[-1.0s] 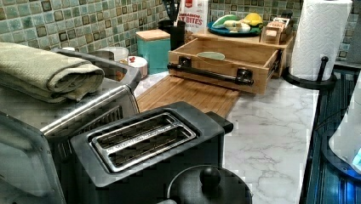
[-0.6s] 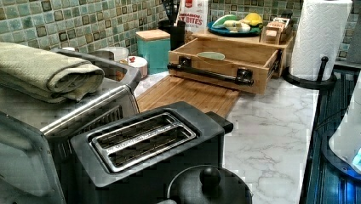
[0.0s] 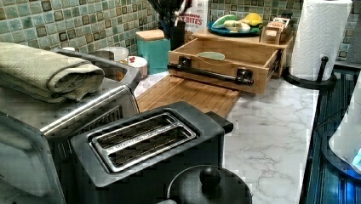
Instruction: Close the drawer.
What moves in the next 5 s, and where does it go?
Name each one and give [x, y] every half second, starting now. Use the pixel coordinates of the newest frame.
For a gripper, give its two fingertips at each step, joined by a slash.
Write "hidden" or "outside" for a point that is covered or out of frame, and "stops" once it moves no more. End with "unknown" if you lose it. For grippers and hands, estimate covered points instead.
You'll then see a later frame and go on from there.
wooden drawer with black handle: [224, 64] [224, 64] [224, 64] [224, 64] [224, 64] [224, 64] [225, 63] [228, 61] [232, 59] [235, 57] [236, 56]
pale green cup: [211, 59] [211, 59] [211, 59] [211, 59] [211, 59] [211, 59] [213, 57] [217, 54] [221, 52] hidden hidden
black robot gripper: [168, 39]/[171, 38] [178, 65]/[182, 64] [174, 71]/[178, 70] [178, 81]/[182, 80] [187, 95]/[191, 94] [190, 88]/[194, 87] [194, 83]/[198, 82] [199, 78]/[203, 77] [205, 73]/[209, 73] [212, 68]/[216, 68] [215, 65]/[219, 65]

